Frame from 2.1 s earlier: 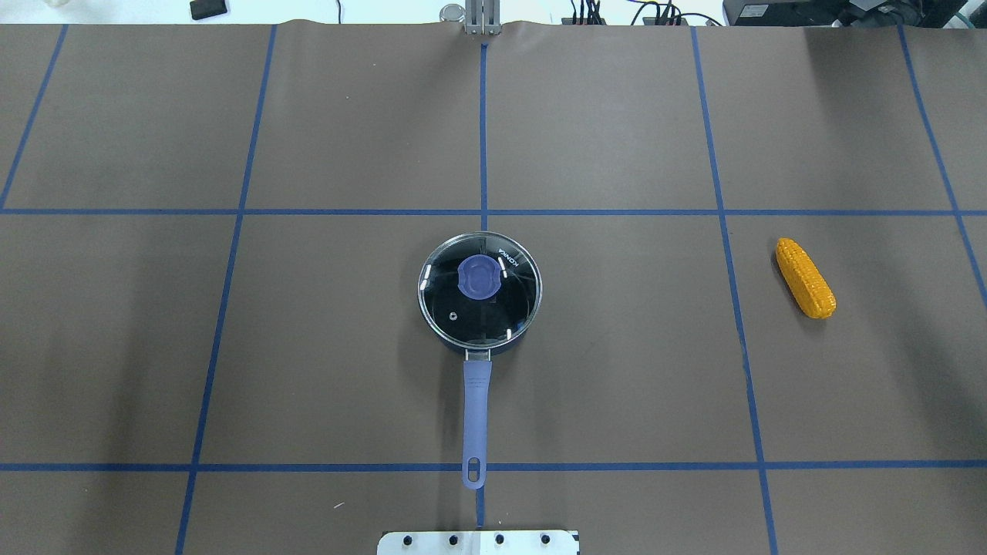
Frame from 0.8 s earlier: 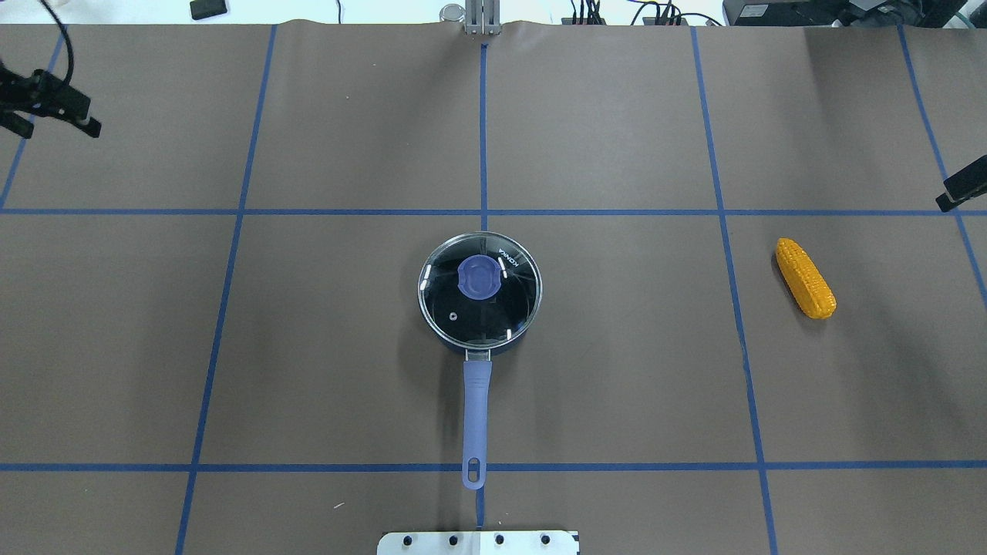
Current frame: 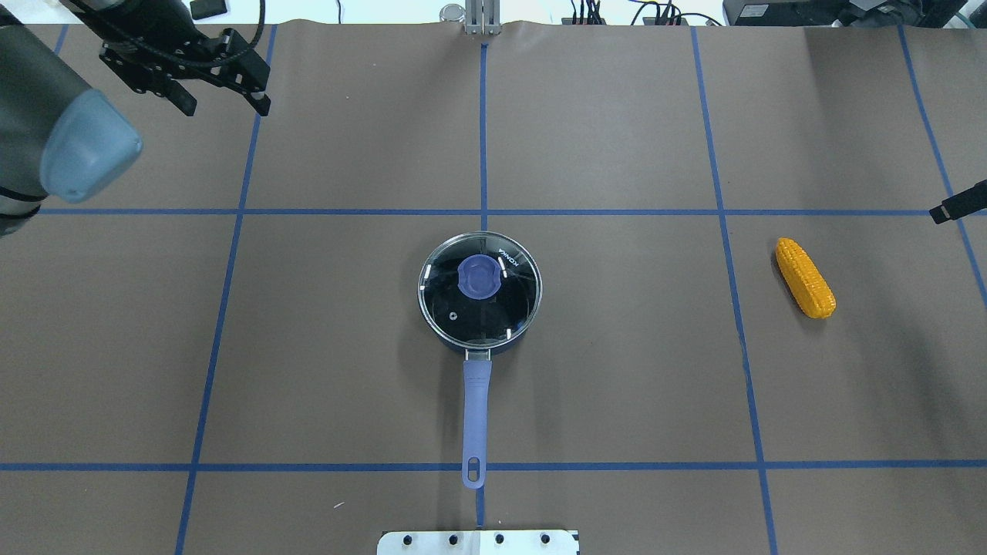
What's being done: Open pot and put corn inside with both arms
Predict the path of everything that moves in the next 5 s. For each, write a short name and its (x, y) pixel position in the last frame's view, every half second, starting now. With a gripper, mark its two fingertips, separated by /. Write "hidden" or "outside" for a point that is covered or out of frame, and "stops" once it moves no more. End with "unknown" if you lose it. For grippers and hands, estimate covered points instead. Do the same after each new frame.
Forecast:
robot's left gripper: (196, 110)/(264, 111) (279, 163)/(349, 165) (339, 207)/(408, 211) (381, 230)/(451, 237) (417, 253)/(486, 259) (434, 267)/(503, 269) stops
robot's right gripper: (937, 216)/outside (914, 228)/(962, 208) (862, 239)/(910, 222) (827, 245)/(876, 227) (806, 256)/(855, 236) (797, 271)/(845, 250) (791, 277)/(836, 256) (782, 286)/(824, 264) (785, 290)/(821, 270) (790, 288)/(814, 275) (792, 286)/(812, 275)

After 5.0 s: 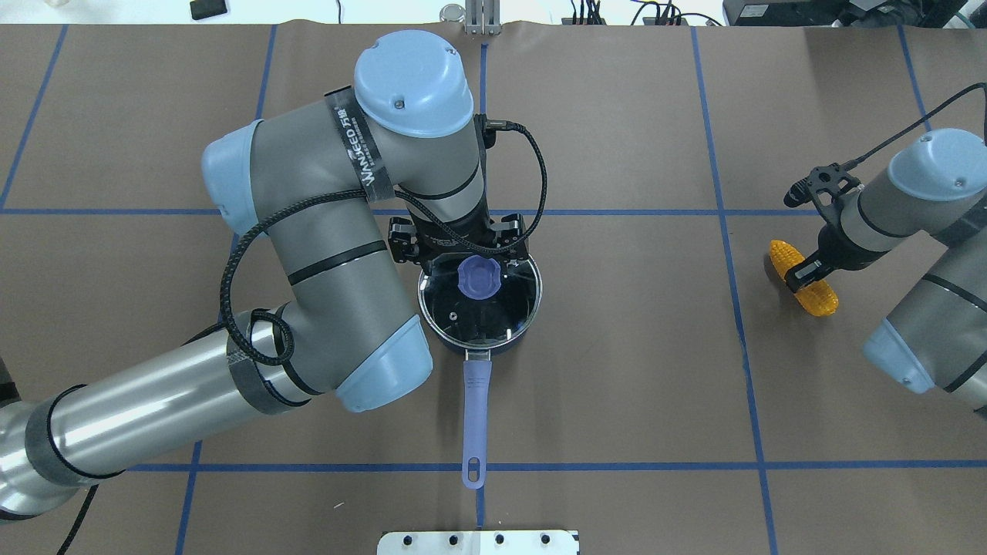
glass lid with blue knob: (480, 290) (480, 290) (480, 290) (480, 290) (480, 290) (480, 290) (480, 290) (482, 291) (484, 291) (469, 264) (404, 225)
yellow corn cob: (804, 277) (795, 272) (783, 259) (755, 237) (754, 235) (754, 235) (754, 235) (755, 235) (756, 236) (727, 221) (667, 207)
robot's left gripper: (433, 268)/(502, 267) (432, 260)/(500, 260) (435, 261)/(502, 262) (449, 266)/(515, 268) (449, 271)/(514, 273) (453, 277)/(512, 280) (459, 283)/(506, 285) (460, 286)/(505, 288) (466, 285)/(507, 287) (454, 260)/(496, 262) (385, 220)/(427, 225)
robot's right gripper: (792, 286)/(812, 275) (786, 281)/(803, 270) (764, 261)/(782, 250) (744, 245)/(762, 234) (743, 244)/(762, 233) (743, 243)/(762, 232) (744, 244)/(763, 233) (745, 244)/(764, 233) (744, 244)/(763, 233) (719, 230)/(738, 218) (658, 216)/(679, 206)

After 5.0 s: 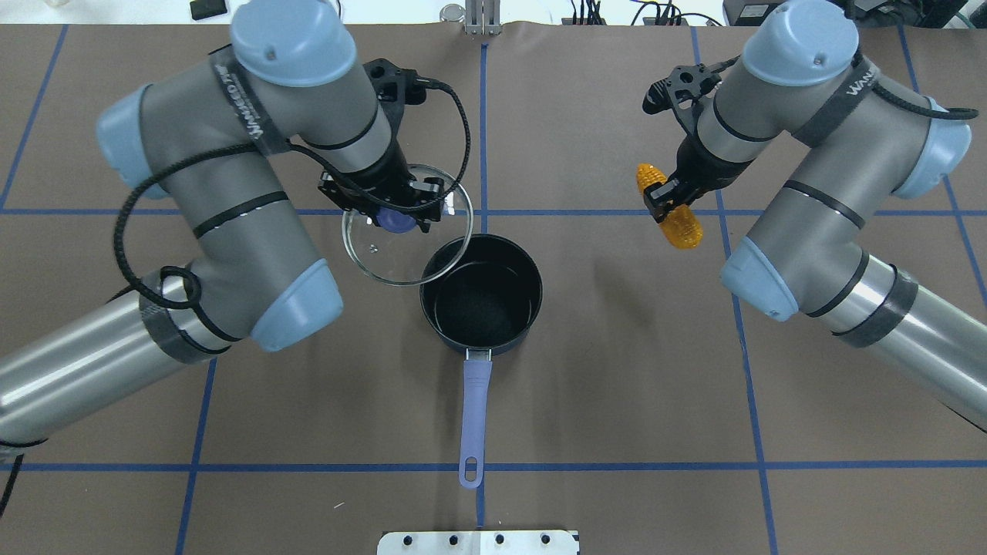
glass lid with blue knob: (407, 225) (320, 211) (234, 199) (183, 219) (132, 239) (109, 256) (107, 270) (106, 283) stops
yellow corn cob: (669, 207) (595, 230) (525, 253) (507, 276) (489, 298) (480, 309) stops
robot's left gripper: (388, 221)/(430, 226) (299, 195)/(339, 205) (207, 188)/(242, 204) (140, 199)/(171, 217) (91, 227)/(119, 246) (75, 253)/(103, 270) (66, 274)/(93, 289) (69, 275)/(96, 291) (69, 271)/(102, 289) (53, 231)/(96, 253) outside/(16, 182)
robot's right gripper: (660, 216)/(681, 206) (574, 234)/(597, 224) (512, 262)/(536, 251) (492, 279)/(516, 267) (483, 285)/(517, 267) (471, 285)/(524, 256) (478, 273)/(532, 245) (487, 264)/(540, 236) (492, 262)/(545, 233) (515, 242)/(567, 215) (587, 204)/(636, 180)

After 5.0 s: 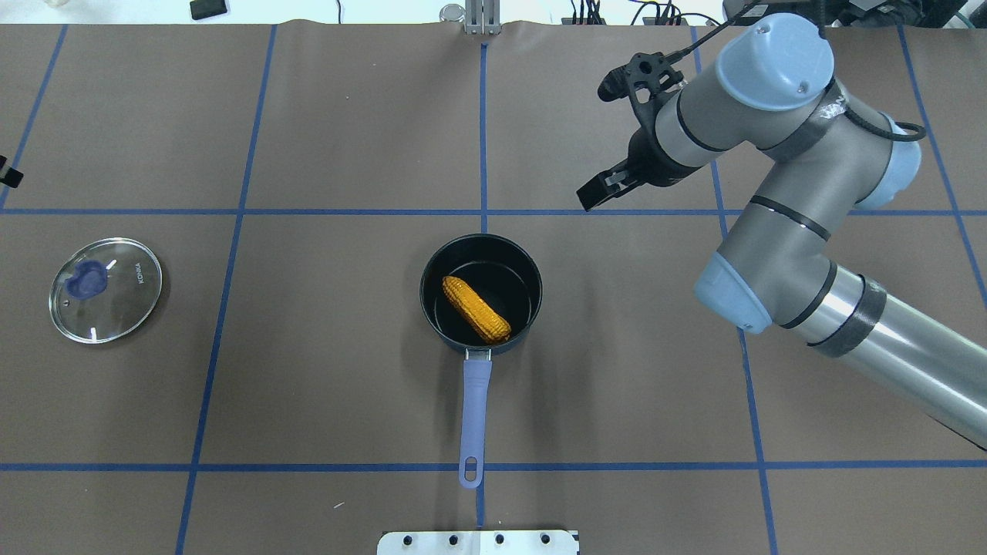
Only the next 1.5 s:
robot's left gripper: outside/(18, 184) outside outside outside
robot's right gripper: (585, 205)/(634, 181) (727, 168)/(781, 148) (907, 152)/(971, 134) outside

